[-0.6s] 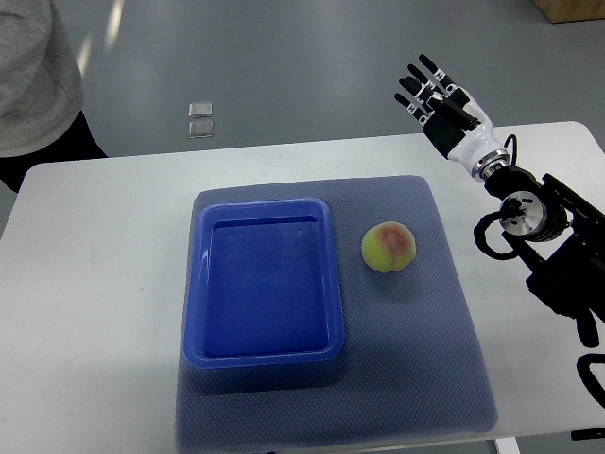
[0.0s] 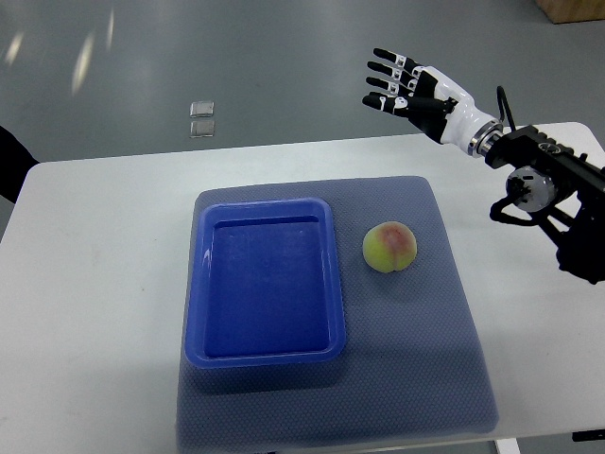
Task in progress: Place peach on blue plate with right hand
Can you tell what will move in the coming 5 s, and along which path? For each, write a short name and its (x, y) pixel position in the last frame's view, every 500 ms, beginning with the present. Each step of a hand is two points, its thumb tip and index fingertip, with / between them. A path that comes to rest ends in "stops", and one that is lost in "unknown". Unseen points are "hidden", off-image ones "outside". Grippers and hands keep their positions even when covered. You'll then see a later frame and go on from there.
yellow-red peach: (389, 247) (389, 247) (389, 247) (389, 244) (407, 182) (397, 93) (292, 166) (252, 230) (261, 253) (266, 262) (268, 261)
black and white robot hand: (394, 104)/(365, 100) (401, 168)/(364, 148) (408, 233)/(363, 196) (407, 267)/(364, 225) (420, 204)/(378, 165) (412, 120)/(358, 73) (306, 189)/(259, 149) (265, 249)/(224, 215) (272, 272)/(235, 239) (283, 221)/(240, 173) (341, 138)/(292, 88)

